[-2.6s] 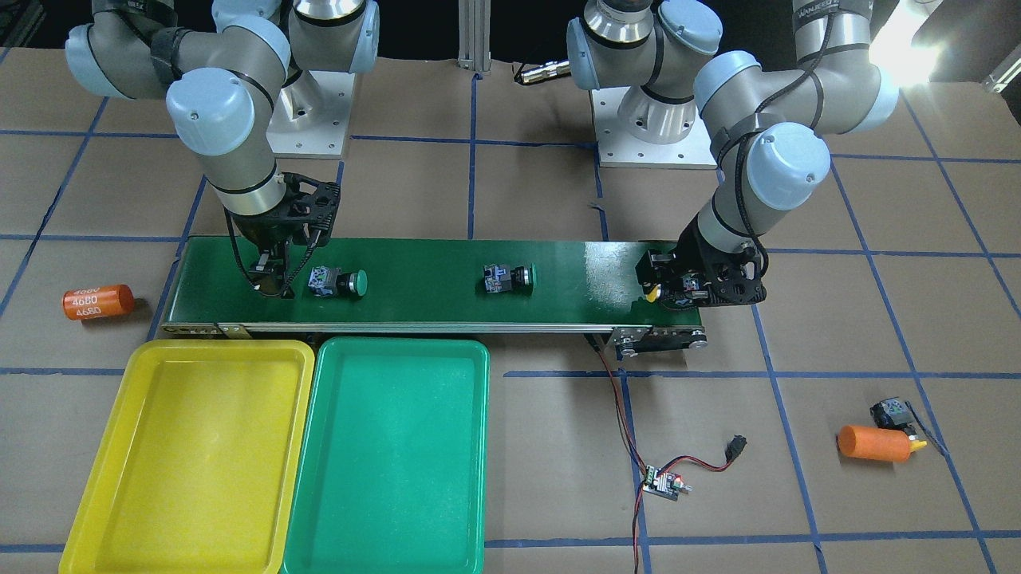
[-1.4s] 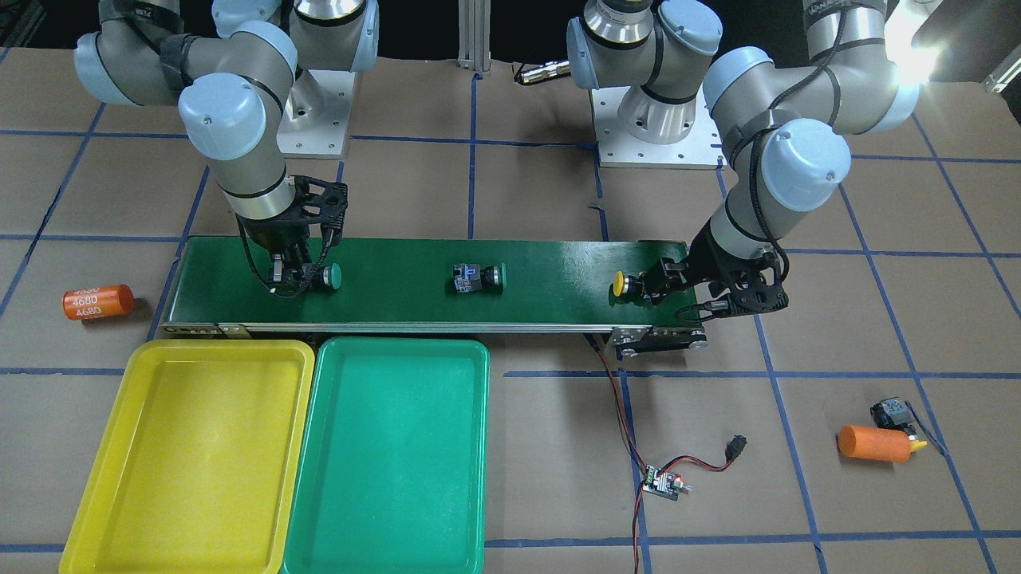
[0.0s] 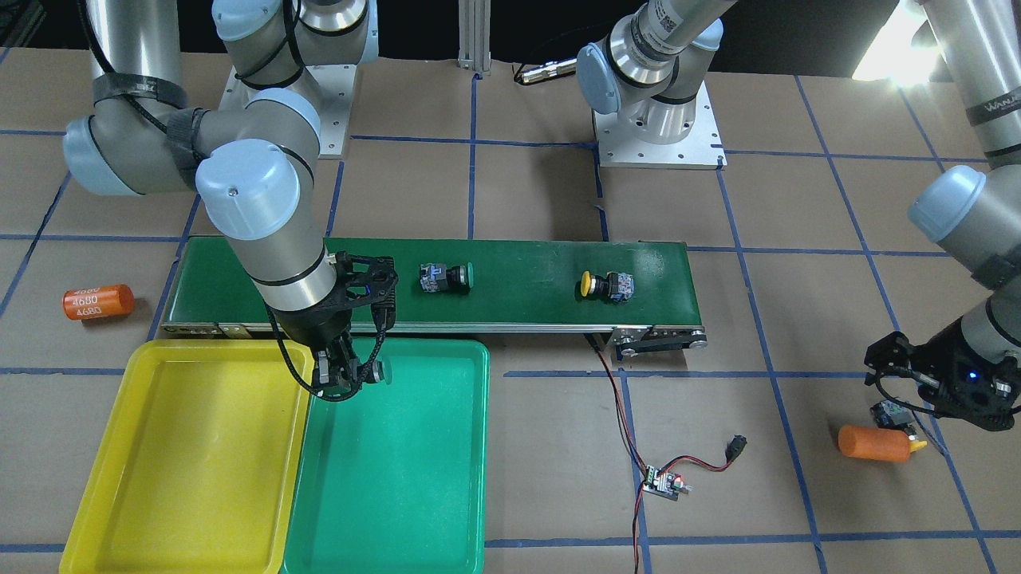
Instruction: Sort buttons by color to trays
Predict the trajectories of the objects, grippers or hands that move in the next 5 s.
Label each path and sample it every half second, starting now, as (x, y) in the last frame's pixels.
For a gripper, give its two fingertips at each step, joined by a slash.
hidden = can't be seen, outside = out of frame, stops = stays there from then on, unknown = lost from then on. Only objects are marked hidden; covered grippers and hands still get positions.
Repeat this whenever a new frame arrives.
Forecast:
green-capped push button: (362, 373) (367, 389) (371, 405) stops
green-capped push button: (445, 277) (433, 277) (422, 277) (409, 277) (397, 276) (384, 276) (372, 276) (361, 276) (349, 276) (338, 276) (329, 283)
yellow-capped push button: (606, 285) (595, 285) (583, 285) (571, 285) (559, 285) (547, 285) (535, 285) (523, 285) (512, 285) (500, 285) (488, 285)
yellow-capped push button: (900, 424) (900, 424) (900, 424) (899, 424) (899, 423) (898, 422) (901, 421) (903, 419) (908, 398) (871, 360) (785, 325)
robot's left gripper: (929, 410)/(866, 380) (945, 448)/(888, 405) (935, 453)/(888, 404) (922, 440)/(882, 390) (925, 446)/(888, 393) (918, 445)/(883, 392) (915, 446)/(880, 395) (915, 442)/(885, 399) (931, 423)/(894, 382) (904, 367)/(859, 336) (797, 326)/(750, 313)
robot's right gripper: (350, 359)/(349, 384) (347, 344)/(347, 390) (320, 305)/(318, 360) (290, 272)/(286, 325) (286, 256)/(282, 307) (289, 252)/(285, 303) (293, 247)/(290, 297) (297, 245)/(294, 295) (303, 243)/(301, 293) (313, 242)/(313, 291) (313, 252)/(314, 290)

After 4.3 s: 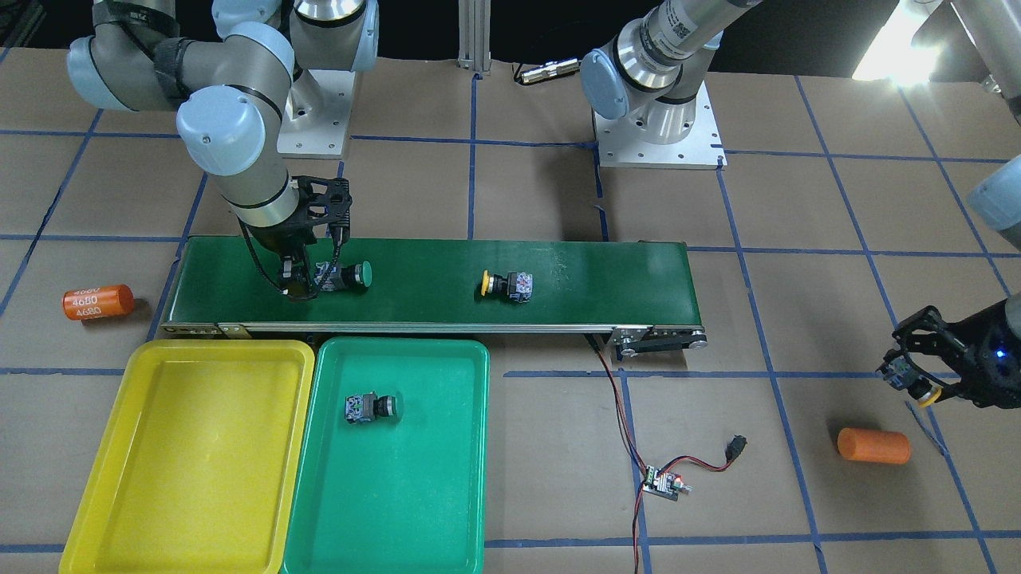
green-capped push button: (343, 276) (333, 276) (326, 292) (324, 319) (337, 367) (343, 378) stops
yellow-capped push button: (506, 285) (494, 285) (482, 285) (469, 285) (458, 285) (446, 285) (433, 285) (420, 284) (407, 284) (395, 284) (385, 285)
yellow-capped push button: (911, 379) (827, 338) (738, 312) (665, 293) (647, 287) (631, 290) (619, 291) (607, 291) (594, 292) (582, 292) (572, 292)
robot's left gripper: (929, 396)/(886, 359) (847, 342)/(801, 322) (750, 310)/(703, 304) (678, 290)/(633, 290) (667, 281)/(622, 282) (664, 278)/(611, 278) (717, 310)/(659, 311) (838, 386)/(773, 388) (906, 441)/(842, 437) (917, 445)/(857, 438) (912, 447)/(854, 439)
robot's right gripper: (310, 242)/(310, 291) (314, 243)/(314, 291) (313, 270)/(312, 289) (311, 316)/(311, 334) (328, 359)/(330, 378) (332, 339)/(337, 388) (312, 318)/(315, 371) (272, 297)/(268, 350) (282, 265)/(274, 315) (292, 257)/(284, 306) (307, 254)/(298, 303)

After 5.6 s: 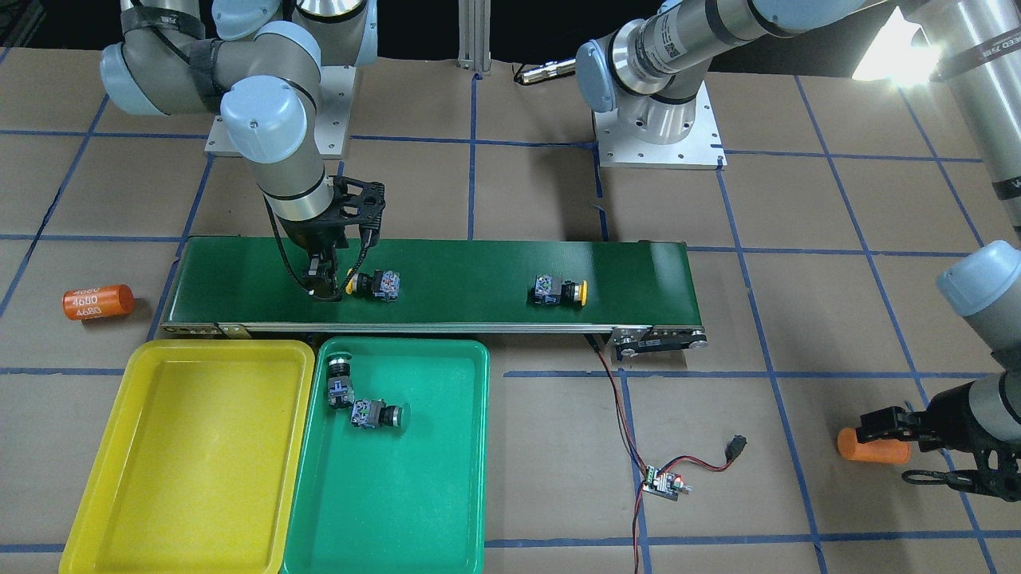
yellow-capped push button: (372, 285) (358, 291) (343, 296) (310, 319) (258, 360) (222, 389) (218, 393) stops
yellow-capped push button: (558, 292) (546, 292) (534, 292) (522, 292) (510, 292) (499, 292) (487, 291) (476, 290) (464, 290) (452, 290) (441, 290)
plain orange cylinder: (874, 445) (874, 445) (874, 445) (875, 444) (878, 444) (852, 421) (770, 354) (687, 286) (657, 279) (635, 282) (621, 281)
robot's left gripper: (917, 445)/(860, 436) (916, 446)/(860, 438) (910, 447)/(855, 440) (905, 449)/(851, 442) (895, 449)/(843, 442) (898, 443)/(848, 437) (832, 364)/(778, 359) (714, 280)/(662, 277) (656, 272)/(607, 270) (660, 279)/(605, 277) (697, 278)/(635, 276)
robot's right gripper: (344, 246)/(337, 294) (344, 251)/(338, 298) (341, 276)/(338, 295) (308, 312)/(306, 329) (245, 345)/(241, 364) (216, 353)/(209, 381) (236, 316)/(227, 362) (281, 280)/(279, 326) (288, 273)/(286, 321) (292, 270)/(282, 318) (299, 265)/(287, 313)

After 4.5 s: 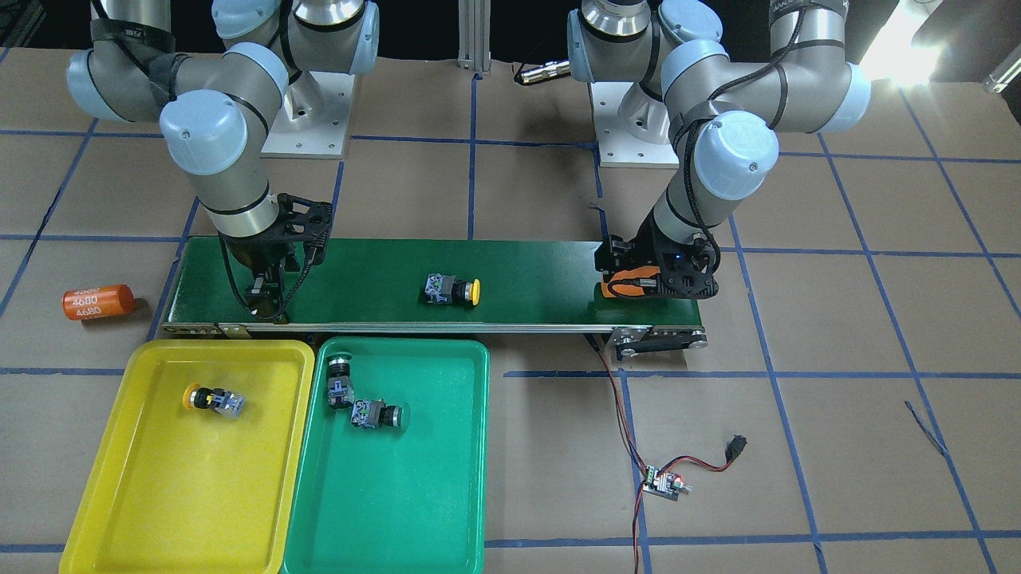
yellow-capped push button: (451, 290) (440, 290) (428, 290) (417, 290) (407, 290) (397, 290) (386, 290) (376, 290) (365, 290) (355, 290) (344, 298)
plain orange cylinder: (633, 282) (619, 281) (608, 281) (598, 281) (588, 281) (577, 281) (568, 281) (557, 280) (546, 280) (535, 279) (525, 279)
robot's left gripper: (661, 280)/(607, 277) (700, 276)/(638, 274) (734, 253)/(663, 251) (741, 249)/(670, 247) (739, 247)/(667, 243) (750, 247)/(676, 240) (753, 248)/(678, 241) (754, 247)/(680, 241) (759, 238)/(684, 231) (748, 229)/(674, 221) (749, 230)/(676, 223)
robot's right gripper: (293, 270)/(283, 317) (300, 265)/(288, 313) (304, 265)/(293, 312) (304, 265)/(293, 312) (304, 265)/(293, 312) (303, 265)/(293, 312) (303, 265)/(293, 312) (305, 265)/(295, 312) (325, 262)/(319, 308) (334, 260)/(329, 306) (333, 274)/(331, 300)

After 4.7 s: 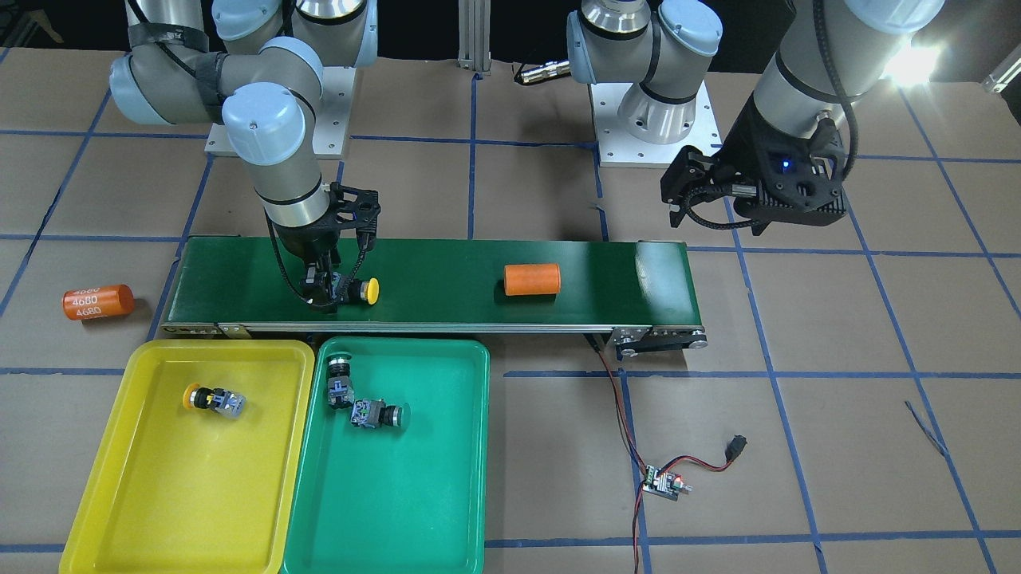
yellow-capped push button: (351, 290) (340, 302) (329, 315) (306, 335) (278, 362) (279, 386) stops
plain orange cylinder: (531, 279) (521, 278) (511, 278) (501, 277) (491, 277) (481, 277) (473, 277) (461, 277) (450, 277) (438, 277) (427, 277)
robot's right gripper: (334, 261)/(329, 306) (332, 279)/(330, 299) (322, 296)/(319, 316) (291, 328)/(286, 350) (270, 350)/(265, 373) (273, 344)/(264, 382) (275, 334)/(263, 387) (275, 293)/(266, 353) (251, 192)/(242, 255) (236, 133)/(225, 193) (246, 122)/(226, 181)

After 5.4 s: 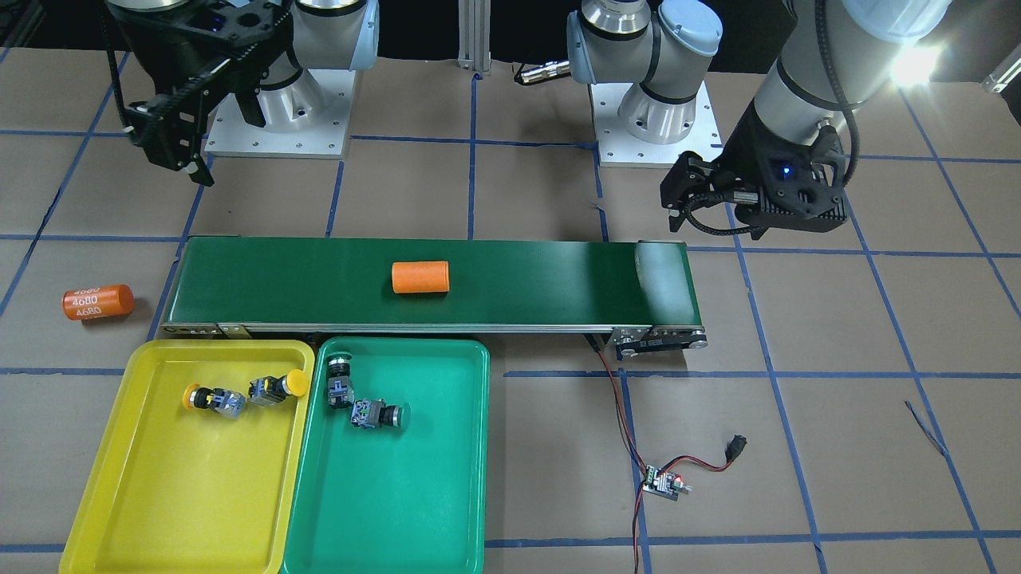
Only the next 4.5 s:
plain orange cylinder: (420, 277) (408, 277) (396, 277) (385, 277) (373, 277) (360, 277) (348, 277) (337, 276) (325, 276) (316, 276)
robot's right gripper: (258, 132)/(205, 183) (270, 148)/(184, 171) (268, 142)/(181, 141) (269, 141)/(183, 138) (269, 141)/(183, 138) (273, 146)/(188, 143) (276, 149)/(194, 146) (283, 150)/(202, 148) (285, 150)/(204, 148) (293, 151)/(212, 152)

